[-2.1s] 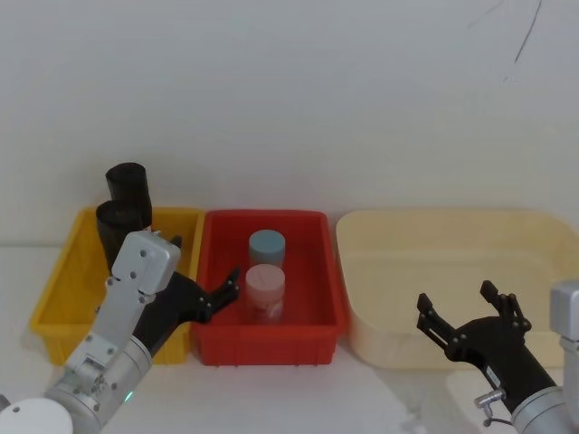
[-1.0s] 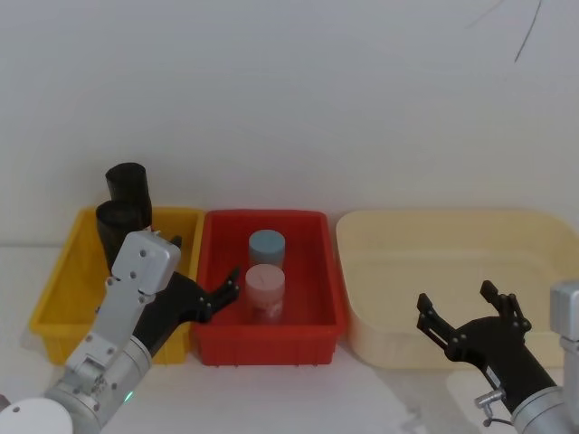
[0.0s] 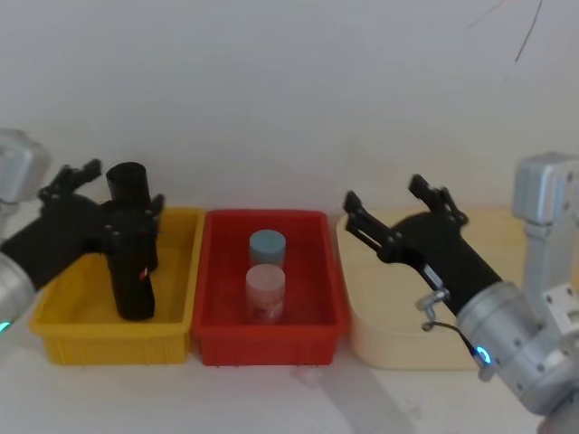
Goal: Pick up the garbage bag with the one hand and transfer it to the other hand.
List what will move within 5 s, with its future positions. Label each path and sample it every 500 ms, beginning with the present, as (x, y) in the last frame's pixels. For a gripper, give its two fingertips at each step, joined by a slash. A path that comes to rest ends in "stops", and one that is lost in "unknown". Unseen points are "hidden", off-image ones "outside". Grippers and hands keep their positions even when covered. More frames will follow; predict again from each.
robot's left gripper: (107, 162)/(167, 199) (44, 194)/(103, 224) (57, 198)/(110, 221) (89, 199)/(136, 219) (106, 207)/(150, 227) (110, 209)/(153, 229) (112, 210)/(154, 230) (112, 210)/(154, 230) (112, 210)/(154, 230) (112, 210)/(154, 230) (119, 213)/(148, 227)
robot's right gripper: (349, 196)/(411, 178) (290, 194)/(348, 171) (272, 220)/(326, 195) (264, 231)/(316, 208) (256, 242)/(306, 219) (247, 260)/(294, 235) (235, 274)/(279, 246) (229, 283)/(271, 253) (232, 285)/(273, 257) (237, 287)/(278, 259) (244, 284)/(272, 265)

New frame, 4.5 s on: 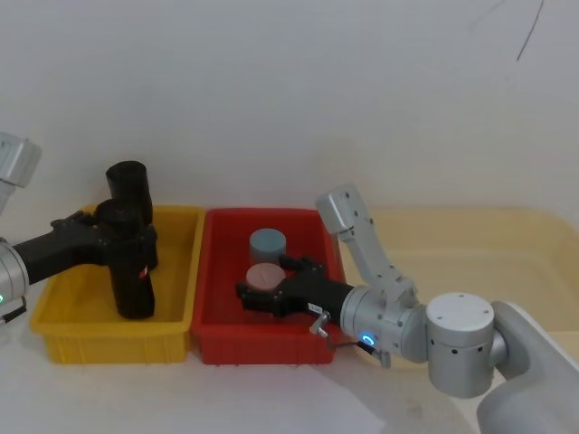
black garbage bag roll: (128, 259) (128, 259) (128, 258) (132, 236) (164, 174) (247, 117) (339, 121) (400, 144) (421, 157) (427, 160) (428, 161)
pink-lidded toothpick jar: (265, 293) (266, 293) (267, 292) (270, 268) (298, 203) (375, 152) (460, 162) (499, 220) (478, 275) stops
robot's left gripper: (112, 210)/(154, 230) (118, 212)/(149, 227) (122, 214)/(145, 225) (126, 195)/(150, 208) (157, 117)/(181, 133) (242, 59)/(264, 78) (350, 71)/(369, 91) (408, 97)/(427, 115) (428, 109)/(447, 128) (434, 113)/(453, 132) (436, 114)/(454, 133)
robot's right gripper: (236, 287)/(278, 258) (243, 285)/(273, 264) (245, 284)/(272, 266) (245, 264)/(273, 245) (272, 185)/(303, 167) (353, 128)/(388, 113) (449, 136)/(489, 126) (498, 182)/(547, 176) (500, 194)/(561, 186) (462, 184)/(520, 167) (421, 193)/(474, 168)

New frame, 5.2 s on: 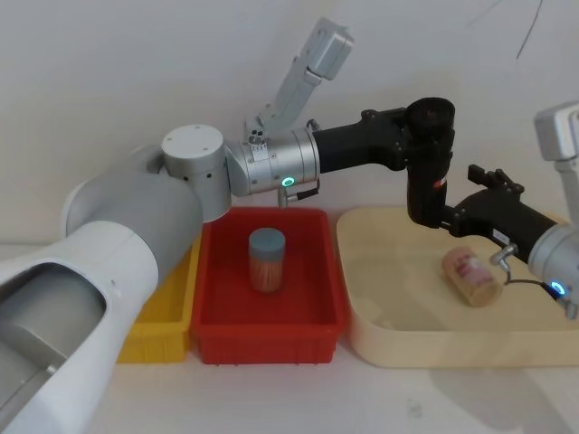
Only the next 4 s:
black garbage bag roll: (429, 162) (428, 162) (428, 163) (424, 163) (426, 162) (451, 158) (500, 217) (521, 243) (541, 270)
robot's right gripper: (415, 193)/(468, 168) (402, 183)/(454, 160) (394, 173)/(435, 154) (398, 167)/(423, 156) (396, 166)/(422, 155) (425, 162)/(452, 151) (483, 163)/(524, 152) (526, 169)/outside (542, 171)/outside

